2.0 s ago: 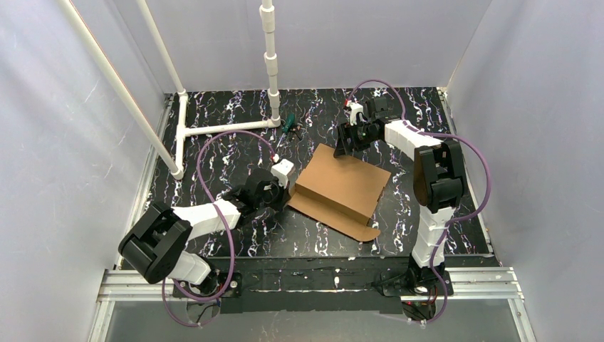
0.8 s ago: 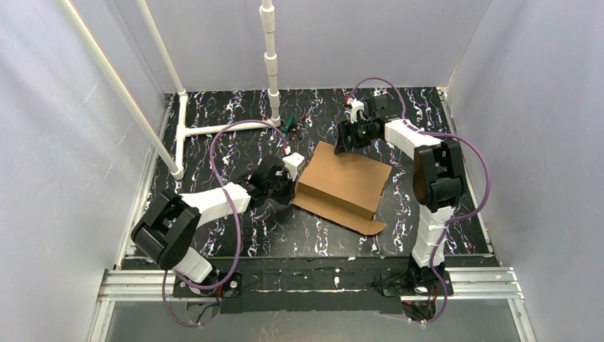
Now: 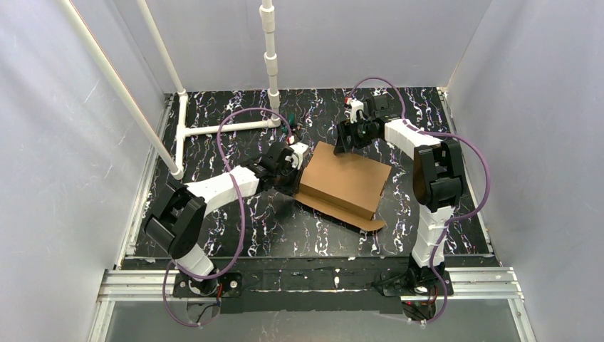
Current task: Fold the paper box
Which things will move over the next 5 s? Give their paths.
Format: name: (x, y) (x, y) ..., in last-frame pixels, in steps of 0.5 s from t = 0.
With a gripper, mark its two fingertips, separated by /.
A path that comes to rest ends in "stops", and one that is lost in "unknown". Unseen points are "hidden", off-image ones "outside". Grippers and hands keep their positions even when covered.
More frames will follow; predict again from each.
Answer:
brown cardboard box: (343, 186) (343, 187) (343, 187) (343, 187) (343, 186) (343, 177) (341, 172) (337, 172) stops
robot's left gripper: (296, 189)/(299, 191) (269, 179)/(292, 186) (280, 210)/(285, 209) (316, 204)/(316, 204) (329, 203)/(329, 203) (327, 195)/(327, 195) (314, 187)/(316, 187) (286, 187)/(301, 207) (302, 207)/(304, 233) (315, 206)/(318, 235) (318, 207)/(320, 225)
robot's right gripper: (334, 152)/(349, 147) (340, 154)/(358, 147) (388, 156)/(401, 152) (399, 169)/(402, 168) (391, 173)/(393, 172) (382, 184)/(384, 182) (384, 189)/(389, 184) (371, 198)/(378, 176) (368, 204)/(370, 179) stops

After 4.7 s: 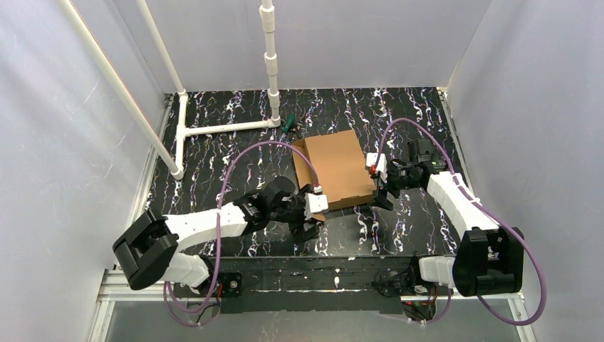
robot's left gripper: (318, 210)/(321, 237) (318, 206)/(320, 222) (315, 207)/(317, 220) (317, 209)/(318, 217) stops

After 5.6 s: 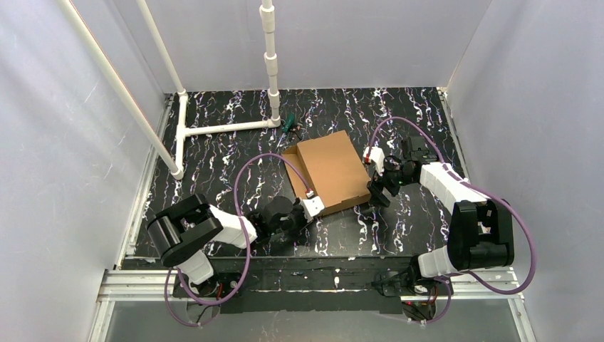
robot's left gripper: (318, 215)/(318, 215) (319, 215)/(319, 215) (319, 215)/(319, 215) (320, 214)/(320, 214) (319, 212)/(319, 212) (321, 211)/(321, 211) (324, 211)/(324, 212) (315, 190)/(325, 204) (279, 204)/(281, 204) (304, 225)/(304, 225) (322, 211)/(322, 211)

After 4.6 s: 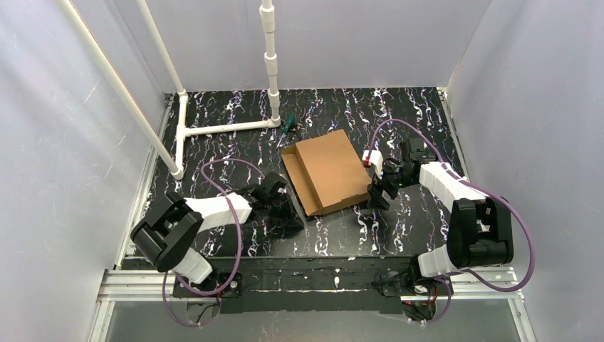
robot's left gripper: (305, 225)/(305, 225) (322, 211)/(322, 211) (313, 208)/(316, 208) (279, 183)/(279, 183) (290, 161)/(290, 161) (291, 165)/(291, 165) (281, 193)/(281, 193) (306, 229)/(306, 229) (318, 222)/(318, 222) (329, 214)/(329, 214) (330, 212)/(330, 212)
robot's right gripper: (367, 206)/(373, 186) (369, 203)/(376, 184) (370, 204)/(377, 185) (380, 164)/(383, 162) (357, 148)/(358, 148) (353, 153)/(354, 152) (367, 171)/(370, 170) (370, 179)/(372, 178) (374, 186)/(376, 185) (373, 181)/(374, 180) (373, 179)/(374, 178)

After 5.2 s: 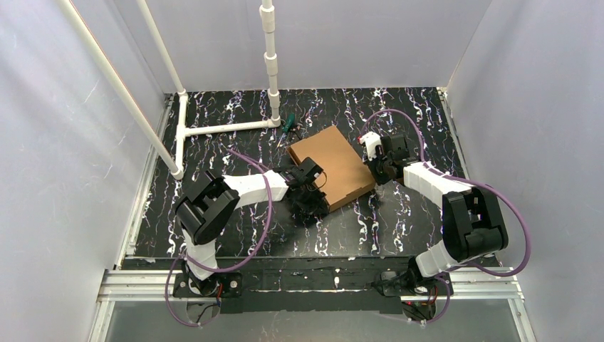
robot's left gripper: (330, 211)/(330, 211) (334, 208)/(334, 208) (296, 212)/(298, 211) (288, 157)/(288, 157) (283, 154)/(283, 154) (300, 148)/(300, 148) (272, 157)/(272, 157) (279, 166)/(279, 166) (287, 161)/(287, 161) (279, 169)/(279, 169) (301, 212)/(301, 212)
robot's right gripper: (373, 178)/(374, 177) (376, 175)/(378, 174) (376, 185)/(379, 183) (362, 156)/(365, 154) (349, 145)/(352, 143) (338, 149)/(341, 147) (343, 149)/(346, 147) (342, 149)/(345, 147) (340, 152)/(343, 150) (354, 155)/(358, 153) (371, 182)/(376, 179)

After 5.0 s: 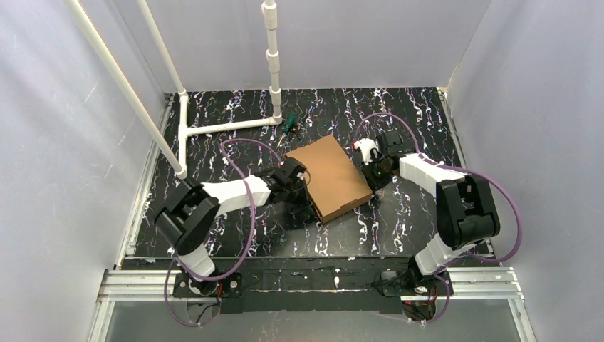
robot's left gripper: (316, 213)/(316, 213) (310, 208)/(310, 208) (277, 174)/(277, 174) (286, 162)/(286, 162) (275, 167)/(277, 166) (275, 203)/(287, 196) (291, 198)/(303, 190) (296, 197)/(307, 188) (300, 191)/(311, 182) (303, 191)/(309, 185) (305, 189)/(307, 187)
robot's right gripper: (369, 188)/(373, 185) (373, 182)/(380, 178) (368, 170)/(374, 166) (340, 153)/(345, 149) (355, 163)/(365, 157) (357, 169)/(375, 153) (348, 178)/(364, 170) (352, 181)/(362, 180) (357, 181)/(361, 182) (354, 183)/(358, 183) (350, 186)/(358, 185)

